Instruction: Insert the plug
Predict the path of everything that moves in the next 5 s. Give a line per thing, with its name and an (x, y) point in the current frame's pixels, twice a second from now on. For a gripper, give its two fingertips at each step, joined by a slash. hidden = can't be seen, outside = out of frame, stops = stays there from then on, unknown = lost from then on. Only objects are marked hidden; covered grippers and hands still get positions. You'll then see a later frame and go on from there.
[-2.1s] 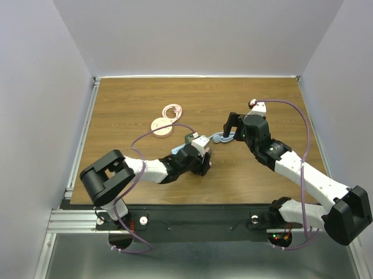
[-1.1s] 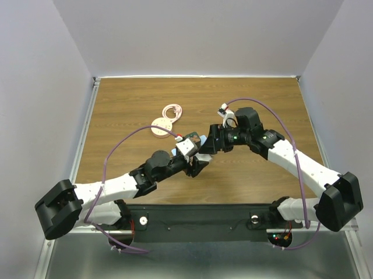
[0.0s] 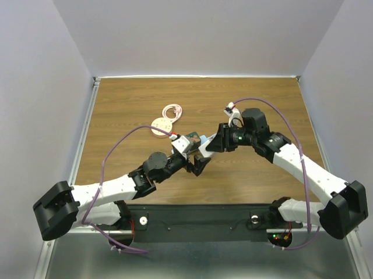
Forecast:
white charger plug: (207, 148) (219, 137) (222, 136) (224, 136) (226, 136) (226, 136) (213, 138) (203, 146) (202, 142) (198, 141) (198, 142)
light blue power strip: (190, 146) (190, 146) (190, 146) (193, 145) (201, 143) (206, 141) stops
dark green cube adapter: (192, 140) (192, 140) (192, 140) (195, 139) (205, 136) (212, 135) (210, 134) hidden hidden hidden hidden
robot's left gripper: (196, 143)/(210, 157) (167, 139)/(185, 144) (178, 145)/(194, 149) (187, 145)/(202, 149) (201, 141)/(215, 145) (201, 134)/(215, 139) (170, 133)/(186, 134) (160, 131)/(175, 131) stops
robot's right gripper: (205, 148)/(210, 147) (217, 136)/(223, 135) (220, 136)/(225, 135) (221, 136)/(227, 135) (224, 136)/(230, 135) (226, 134)/(232, 133) (210, 139)/(215, 137) (200, 144)/(206, 141) (199, 143)/(204, 139) stops

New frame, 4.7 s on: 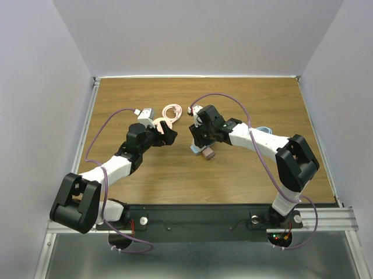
light blue power strip: (207, 141) (207, 141) (207, 141) (207, 141) (207, 141) (207, 141) (207, 141) (207, 141) (207, 141) (212, 137) (219, 132)
robot's right gripper: (196, 144)/(201, 140) (196, 144)/(202, 140) (197, 142)/(203, 138) (197, 144)/(202, 140) (198, 143)/(203, 139) (197, 144)/(202, 140) (196, 147)/(201, 143) (193, 145)/(198, 141) (194, 146)/(200, 143) (198, 140)/(204, 138) (209, 127)/(215, 126)

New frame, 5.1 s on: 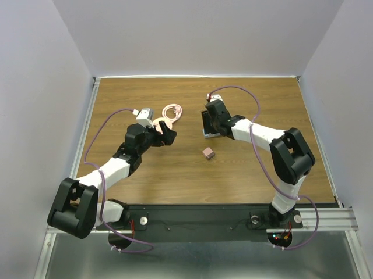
robot's left gripper: (161, 133)/(176, 133) (160, 133)/(176, 133) (180, 146)/(195, 148) (192, 153)/(206, 154) (200, 154)/(212, 155) (198, 154)/(213, 156) (200, 154)/(216, 157) (204, 153)/(214, 155) (199, 156)/(208, 160) (203, 150)/(211, 157) (204, 149)/(211, 156)
robot's right gripper: (207, 128)/(218, 126) (206, 128)/(222, 122) (217, 148)/(233, 145) (217, 151)/(233, 147) (211, 156)/(226, 152) (216, 150)/(233, 148) (222, 148)/(240, 147) (223, 147)/(241, 146) (222, 147)/(239, 146) (208, 146)/(221, 145) (203, 152)/(212, 151)

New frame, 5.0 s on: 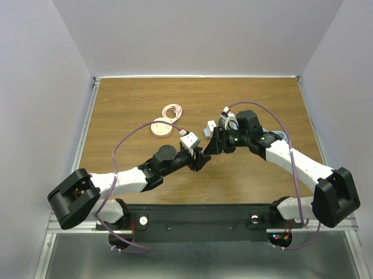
small pink plug: (206, 152) (206, 152) (207, 133) (206, 126) (208, 130) (208, 130) (209, 127) (204, 120) (196, 120) (190, 120) (189, 120)
round pink power socket: (162, 127) (162, 127) (162, 127) (162, 127) (162, 127) (168, 127) (179, 127) (185, 127) stops
robot's left gripper: (204, 149)/(211, 157) (203, 150)/(210, 157) (183, 141)/(199, 150) (144, 124)/(161, 120) (149, 123)/(164, 119) (153, 126)/(168, 122) (176, 134)/(190, 134) (173, 130)/(188, 129) (155, 128)/(171, 125) (155, 131)/(170, 128) (155, 132)/(170, 129)
robot's right gripper: (203, 152)/(211, 151) (203, 153)/(206, 153) (204, 132)/(208, 131) (203, 125)/(207, 124) (205, 130)/(210, 129) (206, 130)/(210, 129) (208, 127)/(213, 127) (201, 118)/(206, 117) (189, 122)/(193, 119) (187, 119)/(191, 116) (186, 118)/(190, 115)

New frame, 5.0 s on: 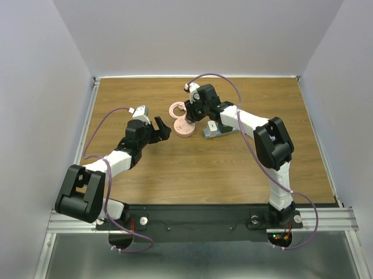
small pink plug: (189, 120) (189, 120) (188, 121) (188, 122) (188, 123) (188, 123) (183, 121) (180, 119) hidden hidden hidden
round pink power socket: (185, 127) (185, 127) (184, 127) (184, 127) (184, 127) (184, 127) (178, 126) (175, 124) stops
robot's right gripper: (186, 118)/(190, 115) (185, 118)/(189, 115) (185, 120)/(189, 117) (186, 122)/(190, 119) (186, 122)/(190, 120) (185, 122)/(190, 120) (180, 121)/(185, 119) (177, 119)/(182, 117) stops

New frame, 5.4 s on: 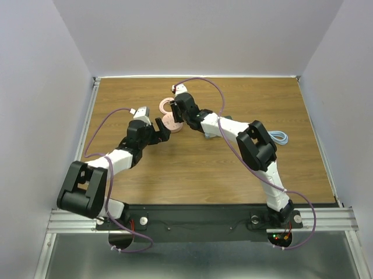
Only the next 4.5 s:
small pink plug: hidden hidden hidden (189, 135) (193, 135) (196, 134) (198, 134) (199, 132) (202, 136) (202, 137)
round pink power socket: (173, 123) (173, 125) (175, 130) (180, 136) (188, 139) (191, 140) (194, 141) stops
robot's left gripper: (154, 133)/(170, 131) (158, 122)/(173, 120) (161, 123)/(172, 121) (170, 130)/(176, 129) (181, 132)/(181, 132) (182, 134)/(186, 135) (184, 135)/(189, 137) (187, 137)/(191, 138) stops
robot's right gripper: (174, 119)/(179, 117) (176, 123)/(181, 121) (179, 129)/(184, 127) (184, 132)/(189, 130) (193, 133)/(198, 131) (194, 132)/(199, 129) (195, 132)/(200, 130) (196, 124)/(201, 121) (201, 136)/(205, 134) (201, 136)/(206, 134)

